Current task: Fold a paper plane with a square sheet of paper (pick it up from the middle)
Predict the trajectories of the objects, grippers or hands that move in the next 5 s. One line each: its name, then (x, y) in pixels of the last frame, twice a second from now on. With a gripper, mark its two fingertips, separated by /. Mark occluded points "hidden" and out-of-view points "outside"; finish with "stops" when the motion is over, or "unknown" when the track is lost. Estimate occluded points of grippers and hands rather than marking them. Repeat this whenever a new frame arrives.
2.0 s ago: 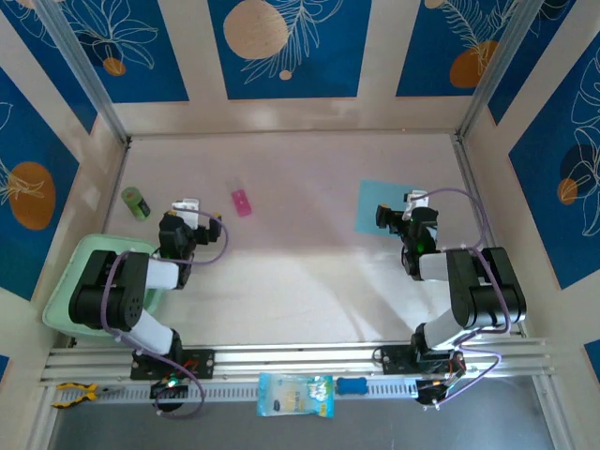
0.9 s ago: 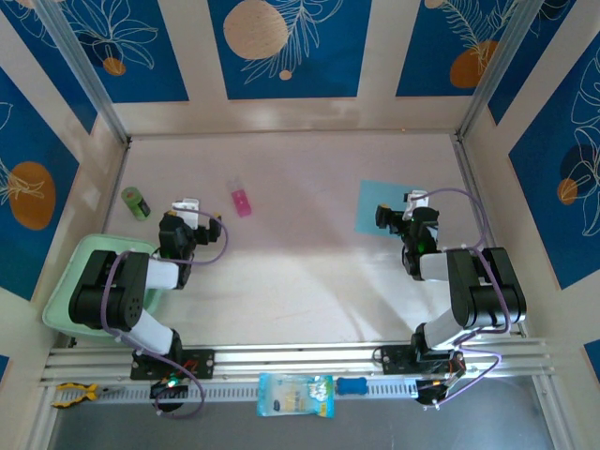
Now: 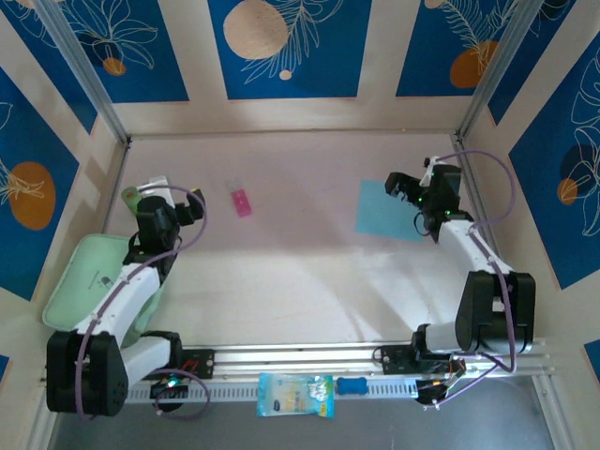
light blue paper sheet: (390, 210) (390, 210) (384, 216) (374, 226) (350, 251) (350, 251) (329, 262) (320, 266) (313, 268) (305, 267) (294, 268)
robot's left gripper: (159, 201)/(192, 192) (199, 214)/(222, 202) (203, 218)/(224, 205) (191, 235)/(212, 216) (202, 232)/(221, 217) (207, 232)/(225, 217) (208, 233)/(225, 218) (210, 231)/(228, 216) (245, 231)/(267, 222) (241, 234)/(266, 226) (233, 234)/(260, 227)
robot's right gripper: (395, 180)/(424, 190) (395, 188)/(414, 207) (377, 197)/(396, 214) (359, 213)/(380, 230) (330, 234)/(352, 251) (335, 230)/(356, 247) (316, 242)/(337, 259) (304, 246)/(324, 265) (314, 243)/(335, 261) (301, 246)/(323, 260) (291, 248)/(312, 258)

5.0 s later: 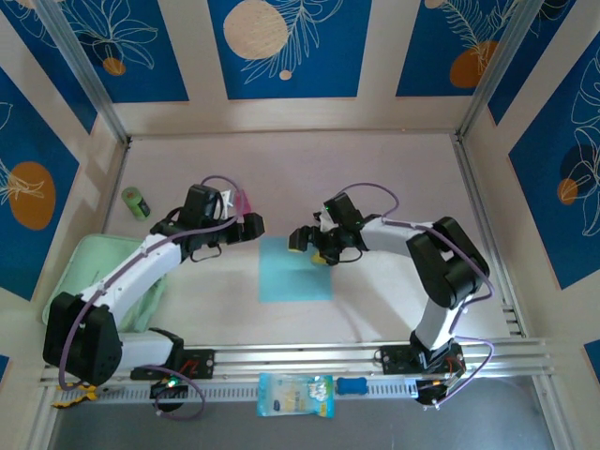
robot's left gripper: (233, 234)/(260, 227) (259, 242)/(291, 241) (281, 255)/(314, 258) (280, 261)/(312, 266) (280, 261)/(311, 270) (279, 260)/(310, 269) stops
robot's right gripper: (291, 248)/(312, 258) (336, 237)/(360, 251) (354, 246)/(380, 262) (360, 246)/(385, 263) (361, 248)/(385, 266) (357, 250)/(382, 267) (352, 252)/(377, 268) stops

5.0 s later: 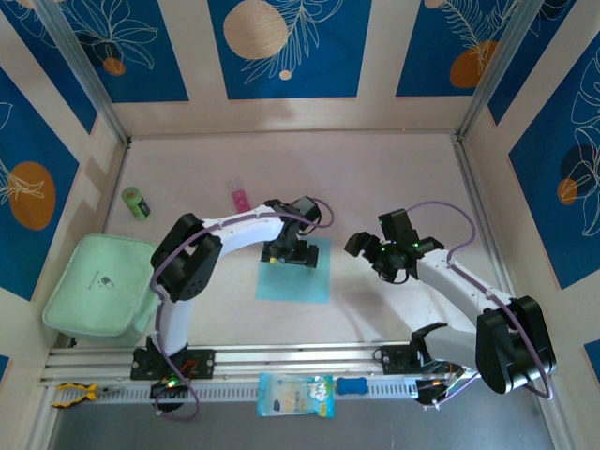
light blue paper sheet: (293, 269) (293, 269) (293, 269) (293, 269) (293, 269) (293, 269) (293, 269) (294, 269) (296, 270) (297, 269) (303, 256)
robot's left gripper: (276, 261)/(307, 265) (276, 261)/(308, 262) (277, 264)/(309, 266) (276, 265)/(308, 267) (277, 265)/(309, 267) (277, 265)/(309, 267) (277, 265)/(308, 267) (279, 265)/(308, 267) (284, 265)/(306, 268) (289, 264)/(303, 266) (296, 251)/(309, 251)

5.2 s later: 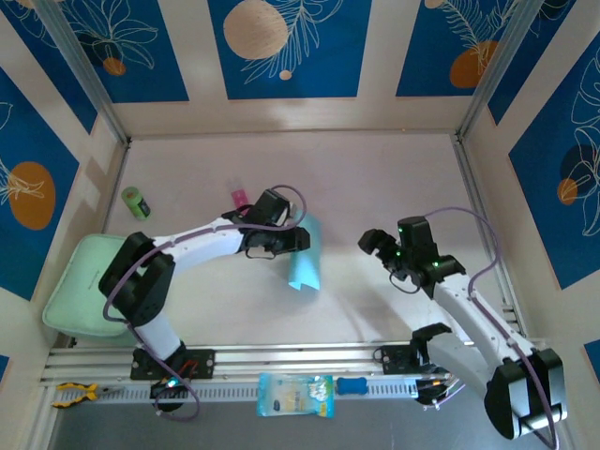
light blue paper sheet: (305, 252) (313, 243) (316, 248) (317, 254) (315, 259) stops
robot's left gripper: (295, 247)/(307, 245) (303, 241)/(313, 237) (309, 244)/(318, 240) (307, 252)/(316, 248) (305, 256)/(314, 252) (304, 258)/(314, 254) (304, 259)/(314, 254) (305, 258)/(315, 253) (308, 259)/(318, 253) (306, 259)/(318, 253) (302, 258)/(317, 254)
robot's right gripper: (365, 242)/(388, 259) (374, 242)/(393, 261) (363, 242)/(380, 260) (353, 246)/(370, 263) (345, 242)/(365, 259) (341, 242)/(365, 260) (334, 237)/(356, 253) (331, 238)/(351, 251) (334, 238)/(353, 249) (337, 238)/(357, 250) (338, 245)/(359, 257)

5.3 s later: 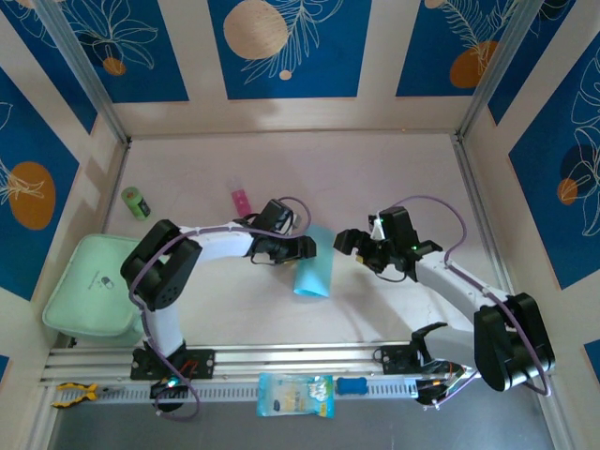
robot's right gripper: (337, 245)/(358, 257) (334, 249)/(352, 261) (325, 253)/(342, 263) (326, 256)/(330, 259) (317, 263)/(317, 264) (327, 262)/(327, 262) (325, 262)/(325, 262) (324, 261)/(325, 262) (340, 239)/(342, 241) (348, 251)/(350, 252) (347, 256)/(348, 257)

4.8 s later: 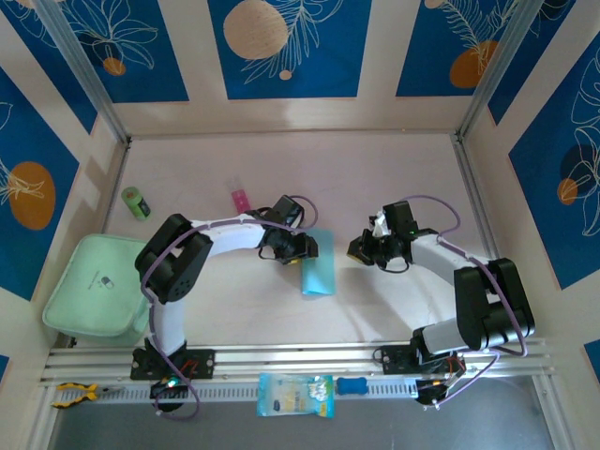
robot's left gripper: (300, 260)/(313, 257) (300, 260)/(313, 257) (300, 260)/(311, 258) (300, 260)/(312, 257) (299, 260)/(312, 258) (299, 260)/(311, 258) (299, 260)/(313, 258) (299, 260)/(313, 258) (299, 260)/(313, 258) (298, 259)/(314, 256) (307, 248)/(307, 248)
robot's right gripper: (348, 253)/(350, 255) (346, 257)/(348, 258) (347, 258)/(348, 259) (347, 258)/(348, 259) (347, 259)/(348, 260) (347, 259)/(348, 260) (347, 259)/(348, 260) (341, 262)/(342, 262) (327, 258)/(327, 258) stops

